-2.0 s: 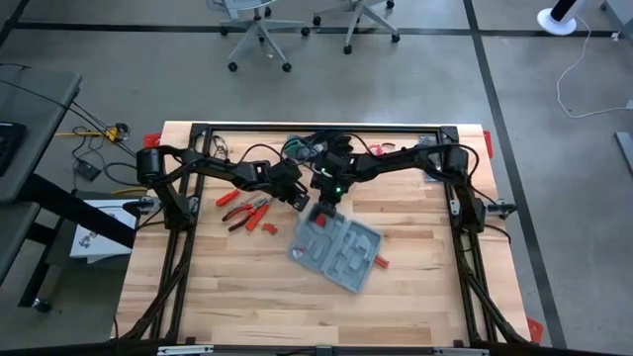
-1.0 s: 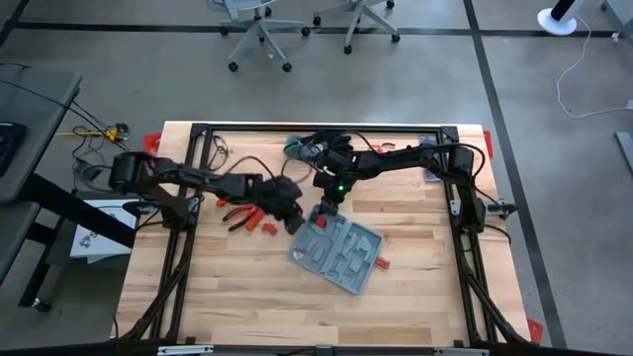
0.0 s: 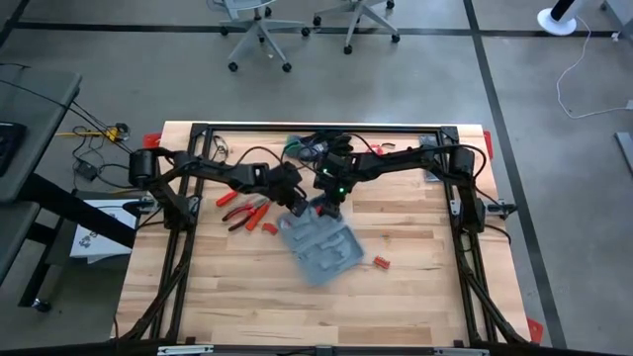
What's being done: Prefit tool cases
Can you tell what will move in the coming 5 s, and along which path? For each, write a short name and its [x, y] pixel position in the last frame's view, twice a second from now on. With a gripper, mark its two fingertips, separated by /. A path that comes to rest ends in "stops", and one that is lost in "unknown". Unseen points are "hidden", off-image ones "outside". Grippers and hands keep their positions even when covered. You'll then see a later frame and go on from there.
open grey tool case: [319, 240] [317, 242] [316, 244] [313, 251] [304, 251] [306, 248] [310, 246] stops
small red hex key holder: [319, 211] [319, 212] [319, 214] [319, 222] [319, 225] [318, 222] [318, 218] [316, 215] stops
robot's left gripper: [302, 204]/[302, 204] [302, 207]/[302, 207] [302, 208]/[302, 208] [302, 210]/[302, 210] [303, 209]/[303, 209] [304, 208]/[304, 208] [308, 209]/[308, 209] [313, 203]/[313, 203] [313, 199]/[314, 201] [309, 206]/[310, 207] [310, 207]/[316, 210]
robot's right gripper: [320, 215]/[321, 211] [319, 216]/[321, 212] [301, 192]/[305, 188] [314, 213]/[318, 210] [317, 215]/[322, 213] [324, 235]/[328, 233] [324, 220]/[329, 218] stops

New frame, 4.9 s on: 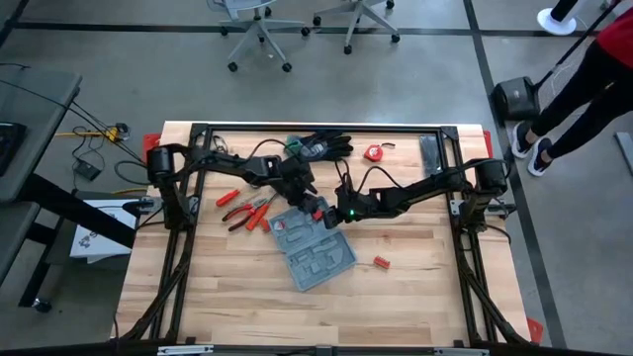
open grey tool case: [313, 243] [313, 240] [313, 236] [312, 231] [310, 235] [314, 233] [318, 229] [321, 229] [325, 230] [327, 227] [329, 223]
small red hex key holder: [316, 214] [316, 211] [319, 209] [322, 204] [321, 207] [316, 211] [310, 217] [310, 214] [309, 211] [312, 201] [318, 187]
robot's left gripper: [311, 209]/[316, 212] [306, 204]/[314, 207] [311, 204]/[319, 206] [319, 197]/[319, 197] [320, 198]/[320, 198] [311, 207]/[311, 207] [315, 201]/[315, 201] [310, 192]/[310, 192] [310, 195]/[310, 195] [314, 198]/[314, 198] [324, 179]/[324, 179]
robot's right gripper: [324, 216]/[329, 214] [324, 215]/[329, 213] [324, 214]/[329, 212] [322, 211]/[327, 210] [322, 226]/[327, 225] [334, 237]/[339, 235] [332, 229]/[338, 226] [330, 241]/[334, 238] [350, 243]/[355, 240] [346, 238]/[352, 235] [343, 238]/[349, 235]

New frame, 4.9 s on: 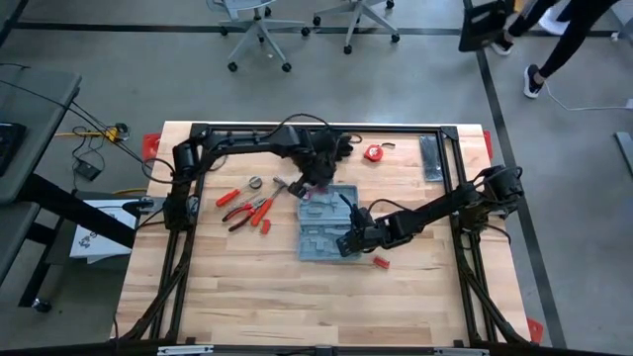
open grey tool case: [328, 222] [329, 223] [329, 227] [327, 232] [324, 231] stops
small red hex key holder: [318, 189] [319, 180] [314, 181] [304, 193] [301, 202] [301, 210] stops
robot's left gripper: [321, 184]/[321, 184] [323, 174]/[323, 174] [316, 172]/[316, 172] [299, 190]/[299, 190] [302, 197]/[302, 197] [303, 204]/[303, 204] [305, 200]/[305, 200] [308, 198]/[307, 200] [311, 196]/[310, 199] [309, 188]/[309, 188] [297, 190]/[297, 190]
robot's right gripper: [344, 238]/[349, 235] [343, 239]/[348, 237] [348, 243]/[354, 240] [348, 230]/[354, 228] [346, 230]/[352, 228] [345, 230]/[351, 228] [344, 230]/[350, 228] [344, 230]/[350, 228] [339, 231]/[344, 228] [336, 233]/[341, 231] [335, 222]/[338, 219]

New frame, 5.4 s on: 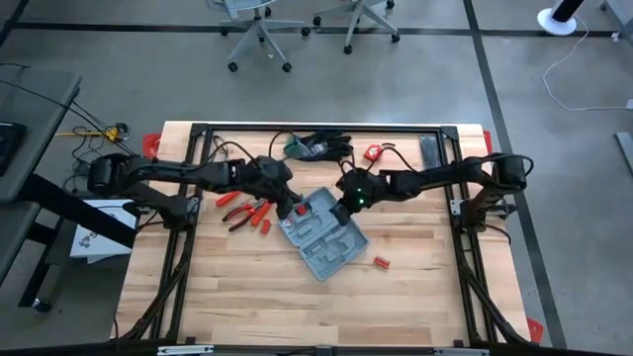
open grey tool case: [322, 233] [322, 233] [322, 233] [321, 237] [323, 240] [325, 240] [326, 240] [329, 240] [334, 243] stops
small red hex key holder: [301, 210] [301, 210] [301, 210] [308, 209] [314, 210] [315, 210] [317, 210] stops
robot's left gripper: [301, 200]/[301, 200] [282, 223]/[282, 223] [282, 236]/[282, 236] [287, 226]/[287, 226] [290, 225]/[290, 225] [292, 225]/[292, 225] [292, 225]/[292, 225] [293, 226]/[293, 226] [298, 230]/[298, 230] stops
robot's right gripper: [331, 212]/[331, 211] [333, 207]/[333, 207] [341, 212]/[341, 212] [341, 229]/[341, 229] [337, 224]/[337, 224] [332, 210]/[332, 210] [333, 208]/[333, 208] [334, 208]/[334, 208] [334, 210]/[334, 210] stops

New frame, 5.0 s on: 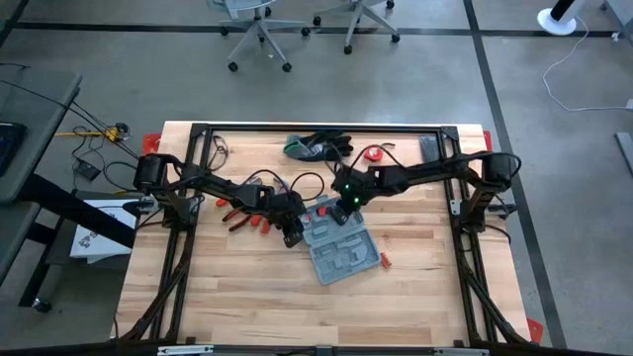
open grey tool case: [337, 240] [339, 228] [339, 228] [341, 228] [343, 219] [345, 212] [344, 219] [341, 238] stops
small red hex key holder: [321, 211] [319, 204] [319, 204] [322, 203] [321, 199] [319, 196] [321, 200] [325, 210] stops
robot's left gripper: [301, 230]/[301, 230] [301, 232]/[301, 232] [298, 223]/[298, 223] [299, 219]/[299, 219] [302, 212]/[302, 212] [303, 213]/[303, 213] [302, 219]/[302, 219] [302, 214]/[302, 214] [312, 210]/[312, 210] [324, 207]/[324, 207] [325, 211]/[325, 211]
robot's right gripper: [334, 214]/[334, 214] [329, 211]/[329, 211] [333, 211]/[333, 211] [334, 198]/[334, 198] [331, 200]/[331, 200] [333, 192]/[333, 192] [351, 196]/[351, 196] [344, 215]/[344, 215] [341, 219]/[341, 219] [340, 219]/[340, 219] [337, 213]/[337, 213]

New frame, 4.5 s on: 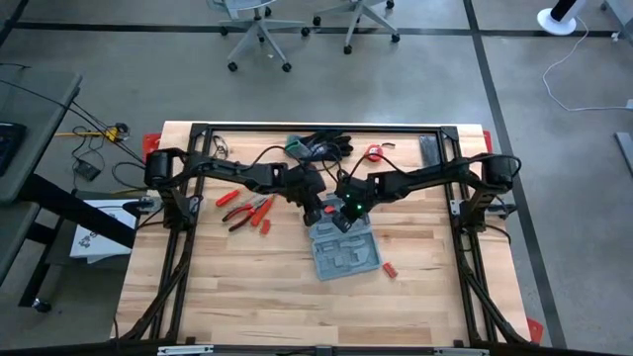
open grey tool case: [342, 238] [341, 237] [340, 234] [340, 234] [340, 234] [338, 232] [337, 232] [337, 229] [337, 225] [338, 218] [338, 218]
small red hex key holder: [328, 209] [327, 207] [324, 206] [323, 206] [322, 206] [318, 205] [318, 206] [318, 204] [318, 202] stops
robot's left gripper: [324, 207]/[324, 207] [325, 211]/[325, 211] [324, 210]/[324, 210] [308, 202]/[308, 202] [299, 220]/[299, 220] [304, 219]/[304, 219] [302, 220]/[303, 220] [290, 223]/[290, 223] [297, 217]/[297, 217] stops
robot's right gripper: [340, 219]/[340, 219] [337, 213]/[337, 213] [336, 206]/[336, 206] [335, 207]/[335, 207] [334, 207]/[334, 207] [330, 200]/[330, 200] [333, 200]/[333, 200] [332, 202]/[332, 202] [331, 202]/[331, 202] [329, 198]/[329, 198] [348, 199]/[348, 199]

